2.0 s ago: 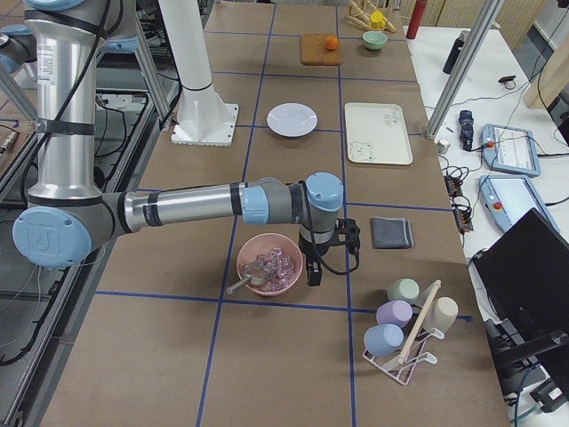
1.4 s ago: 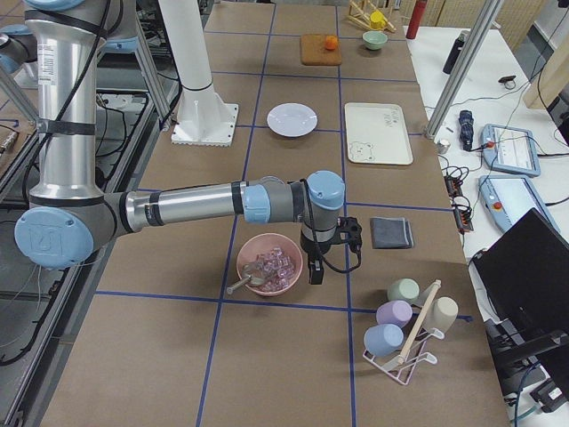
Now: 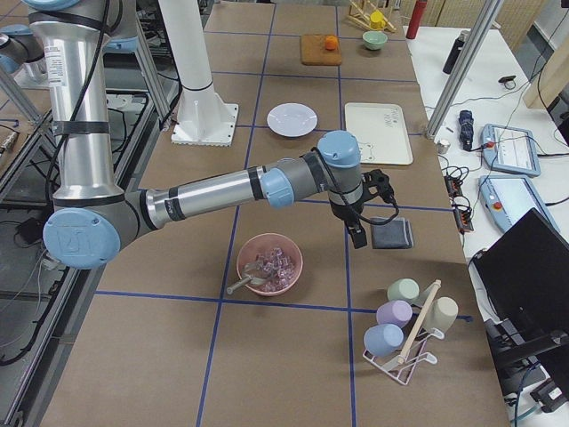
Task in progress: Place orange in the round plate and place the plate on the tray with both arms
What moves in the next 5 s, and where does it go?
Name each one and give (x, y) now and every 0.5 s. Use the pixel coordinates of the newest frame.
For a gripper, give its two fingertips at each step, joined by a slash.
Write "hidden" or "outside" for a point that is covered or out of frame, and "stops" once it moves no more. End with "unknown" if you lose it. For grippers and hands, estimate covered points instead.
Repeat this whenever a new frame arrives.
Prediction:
orange: (331, 43) (331, 43) (331, 43) (331, 43) (331, 43) (332, 42) (334, 40) (335, 39) (329, 52) (325, 60) hidden
left gripper: (360, 248)/(361, 244) (351, 220)/(353, 217) (343, 193)/(344, 189) (335, 176)/(337, 173) (328, 175)/(330, 172) (325, 175)/(328, 172) stops
right gripper: outside outside outside (335, 28)/(335, 23) (331, 40)/(332, 35) (331, 43)/(332, 38) (332, 42)/(333, 37) (332, 43)/(334, 37) (327, 55)/(329, 49) (318, 74)/(319, 67) (301, 103)/(302, 96)

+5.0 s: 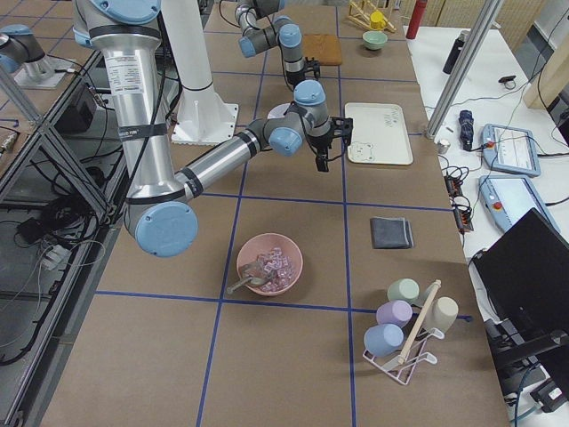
left gripper: (322, 172)/(325, 170) (322, 172)/(325, 170) (322, 172)/(325, 170) (316, 164)/(320, 161) (310, 155)/(314, 153) (300, 149)/(304, 146) (286, 144)/(290, 141) (272, 140)/(275, 136) (271, 136)/(274, 132) (274, 132)/(276, 128) (278, 126)/(279, 122)
right gripper: (300, 105)/(300, 98) (294, 114)/(295, 107) (289, 124)/(290, 116) (305, 97)/(306, 91) (322, 70)/(323, 65) (332, 54)/(333, 49) outside outside outside outside outside

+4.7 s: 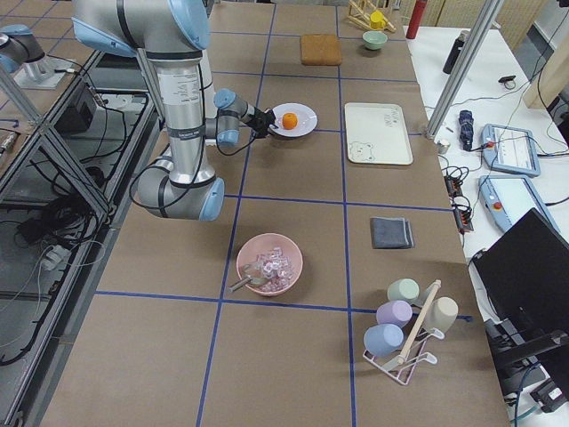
orange: (289, 121) (298, 116) (306, 111) (314, 106) (325, 101) (352, 99) (372, 111) (393, 123) stops
round white plate: (292, 119) (296, 114) (301, 109) (306, 104) (319, 99) (344, 96) (364, 108) (385, 120) (386, 124) stops
left gripper: (275, 130)/(276, 125) (281, 123)/(282, 118) (286, 116)/(288, 111) (292, 109)/(294, 104) (303, 103)/(305, 99) (328, 100)/(329, 96) (348, 109)/(350, 105) (369, 118)/(370, 114) (358, 123)/(361, 119) (346, 127)/(350, 123) (354, 149)/(357, 146)

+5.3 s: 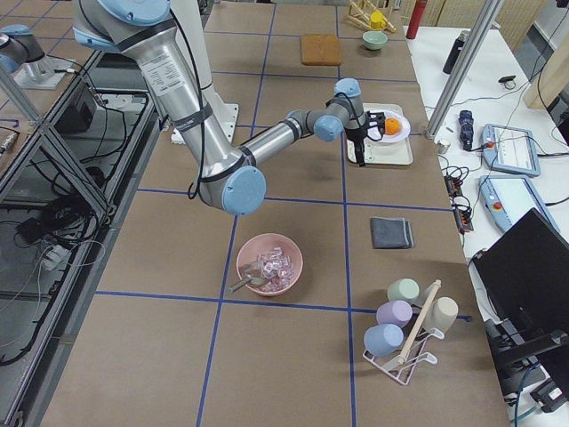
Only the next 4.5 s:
left gripper: (361, 166)/(363, 164) (349, 220)/(350, 217) (337, 274)/(337, 270) (325, 322)/(325, 318) (311, 329)/(311, 325) (309, 330)/(309, 325) (313, 327)/(313, 323) (316, 325)/(316, 320) stops

